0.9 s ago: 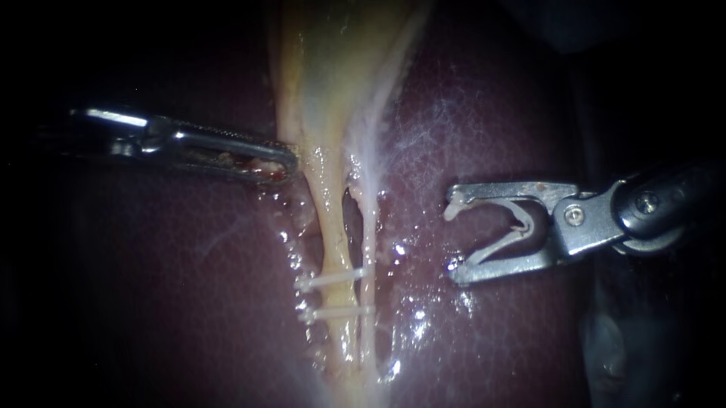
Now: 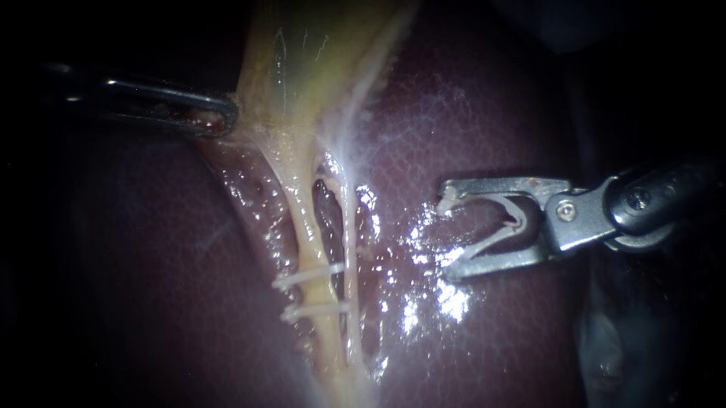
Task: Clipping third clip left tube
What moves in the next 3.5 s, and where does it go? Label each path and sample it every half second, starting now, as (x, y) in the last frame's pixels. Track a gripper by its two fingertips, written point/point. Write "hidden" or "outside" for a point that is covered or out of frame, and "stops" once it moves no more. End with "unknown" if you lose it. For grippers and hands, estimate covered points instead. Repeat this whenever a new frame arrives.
white surgical clip: (485, 226) (441, 230) (396, 234) (354, 236) (308, 226) (297, 213) (295, 204) (295, 204)
left gripper: (237, 110)/(230, 127) (240, 113)/(233, 130) (243, 116)/(235, 133) (246, 119)/(238, 136) stops
right gripper: (441, 188)/(446, 273) (403, 197)/(400, 273) (364, 207)/(355, 273) (328, 214)/(313, 271) (280, 211)/(266, 260) (263, 200)/(254, 242) (255, 202)/(250, 213) (254, 202)/(247, 213)

